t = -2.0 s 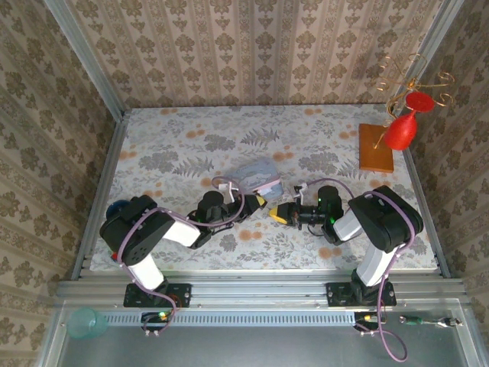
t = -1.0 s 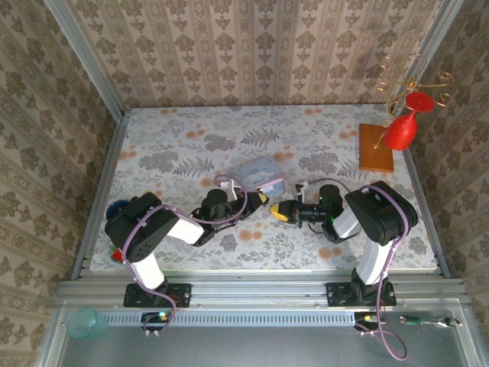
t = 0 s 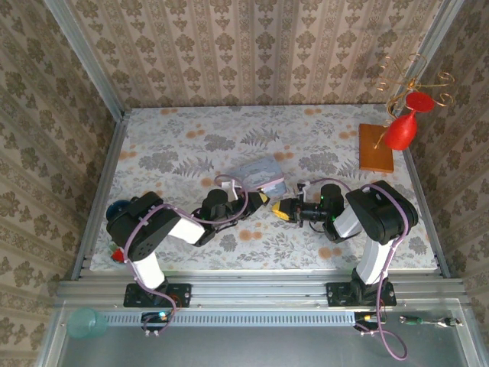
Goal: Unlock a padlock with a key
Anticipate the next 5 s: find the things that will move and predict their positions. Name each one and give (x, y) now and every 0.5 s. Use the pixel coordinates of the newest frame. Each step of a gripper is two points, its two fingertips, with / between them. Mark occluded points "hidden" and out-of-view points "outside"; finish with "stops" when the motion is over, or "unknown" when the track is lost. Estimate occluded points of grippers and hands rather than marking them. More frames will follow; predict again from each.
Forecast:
light blue tin box: (261, 178) (262, 177) (264, 177) (264, 178) (265, 179) (266, 180) (268, 183) (269, 185) (269, 185) (268, 183) (266, 182)
robot's left gripper: (267, 199)/(268, 198) (268, 199)/(269, 198) (270, 196)/(271, 196) (271, 197)/(272, 196) (272, 200)/(272, 199) (272, 201)/(273, 200) (272, 203)/(273, 203) (274, 205)/(275, 204) (271, 205)/(272, 204) (266, 204)/(267, 204) (258, 207)/(264, 204)
robot's right gripper: (272, 207)/(272, 209) (273, 207)/(273, 207) (274, 206)/(274, 206) (275, 205)/(276, 206) (276, 205)/(277, 208) (276, 206)/(277, 208) (274, 209)/(275, 211) (271, 214)/(272, 216) (279, 210)/(282, 214) (284, 215)/(289, 217) (278, 218)/(284, 217)

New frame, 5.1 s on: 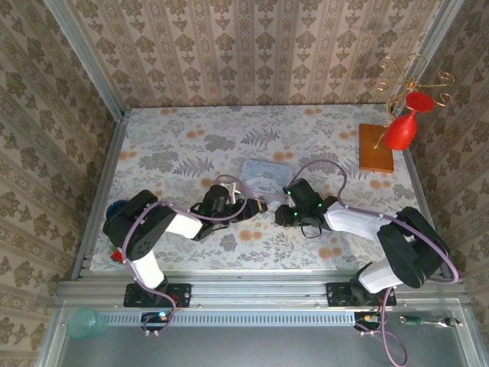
small metal key: hidden hidden (269, 230) (266, 219) (260, 218) (258, 223) (262, 226) (266, 230) (266, 234) (264, 237) (263, 239)
robot's left gripper: (255, 208)/(261, 205) (237, 214)/(247, 214) (229, 214)/(240, 216) (245, 222)/(254, 228) (256, 223)/(263, 235) (259, 221)/(261, 225) (259, 223)/(259, 223) (258, 224)/(258, 224) (260, 236)/(260, 236) (264, 241)/(264, 242) (263, 242)/(263, 242)
robot's right gripper: (277, 217)/(283, 217) (274, 220)/(280, 219) (273, 221)/(274, 221) (270, 209)/(270, 209) (259, 210)/(259, 210) (256, 214)/(257, 214) (257, 212)/(259, 212) (267, 218)/(278, 209) (266, 238)/(272, 226) (264, 241)/(267, 233) (265, 240)/(266, 238)

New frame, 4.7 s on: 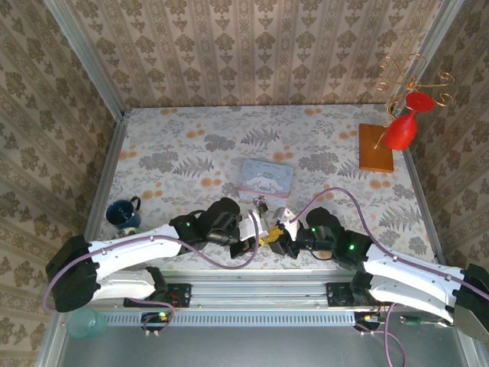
small metal key: (264, 239) (263, 239) (263, 240) (264, 241) (265, 234) (274, 215) (272, 207) (270, 204) (271, 203) (271, 206) (269, 212)
robot's left gripper: (263, 242)/(263, 242) (262, 243)/(263, 243) (262, 244)/(262, 244) (262, 245)/(262, 246) (259, 241)/(261, 246) (237, 207)/(245, 215) (253, 207)/(259, 216) (264, 200)/(267, 204) (266, 200)/(267, 201) (263, 200)/(263, 200) (269, 206)/(269, 206)
robot's right gripper: (264, 241)/(266, 235) (265, 241)/(266, 238) (265, 242)/(267, 238) (266, 242)/(266, 240) (267, 239)/(267, 239) (277, 217)/(277, 217) (274, 210)/(275, 209) (272, 207)/(272, 207) (272, 205)/(273, 205) (275, 208)/(279, 206) (270, 215)/(274, 212)

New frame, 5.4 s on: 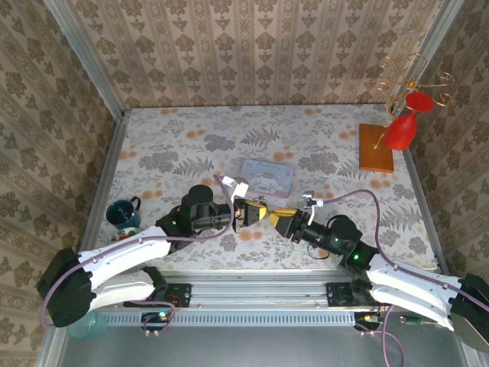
small metal key: (268, 212) (267, 213) (266, 214) (266, 213) (271, 211) (285, 205) (288, 208) (291, 211) (292, 212) (292, 212) (290, 216)
robot's left gripper: (266, 208)/(266, 208) (266, 210)/(266, 210) (264, 209)/(264, 209) (264, 210)/(264, 211) (264, 210)/(265, 211) (239, 198)/(249, 202) (248, 213)/(259, 216) (261, 199)/(273, 202) (260, 196)/(272, 198) (260, 197)/(271, 200) (260, 201)/(267, 203)
robot's right gripper: (270, 215)/(274, 212) (268, 215)/(269, 213) (267, 217)/(268, 215) (267, 217)/(268, 215) (267, 216)/(268, 216) (287, 208)/(287, 208) (291, 211)/(291, 211) (292, 214)/(293, 214) stops

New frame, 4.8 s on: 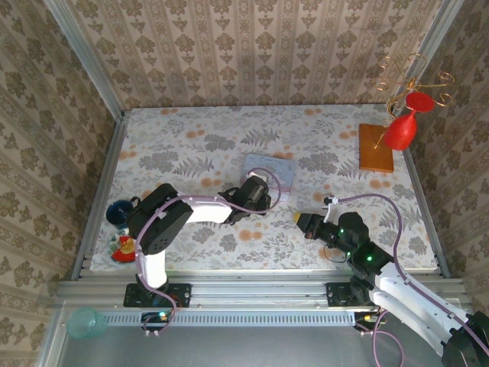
light blue tin box: (268, 176) (269, 182) (269, 187) (268, 192) (267, 191) stops
small metal key: (293, 213) (285, 222) (279, 226) (273, 222) (272, 222) stops
robot's left gripper: (261, 198)/(268, 200) (260, 204)/(266, 205) (263, 210)/(269, 208) (265, 216)/(270, 213) (267, 214)/(271, 211) (268, 213)/(271, 209) (265, 215)/(268, 211) stops
robot's right gripper: (295, 214)/(295, 214) (292, 221)/(292, 221) (279, 232)/(280, 232) (277, 226)/(277, 226) (275, 227)/(275, 227) (274, 222)/(275, 221) stops

